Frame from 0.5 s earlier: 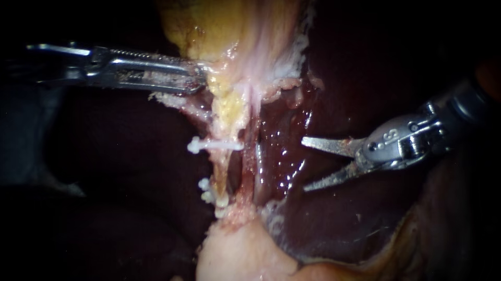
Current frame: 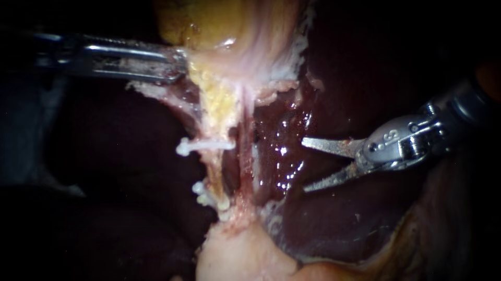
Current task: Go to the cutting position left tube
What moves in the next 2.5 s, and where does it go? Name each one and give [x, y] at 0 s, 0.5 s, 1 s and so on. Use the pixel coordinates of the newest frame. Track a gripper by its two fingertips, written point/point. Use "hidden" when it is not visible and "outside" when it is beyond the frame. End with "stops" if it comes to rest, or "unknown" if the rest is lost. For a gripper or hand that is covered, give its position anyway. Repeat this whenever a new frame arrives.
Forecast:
left gripper: [188, 58]/[186, 72] [167, 48]/[164, 62] stops
right gripper: [302, 141]/[305, 190] [277, 151]/[277, 202] [231, 164]/[231, 214] [221, 150]/[216, 194] [197, 153]/[186, 192] [164, 154]/[160, 194]

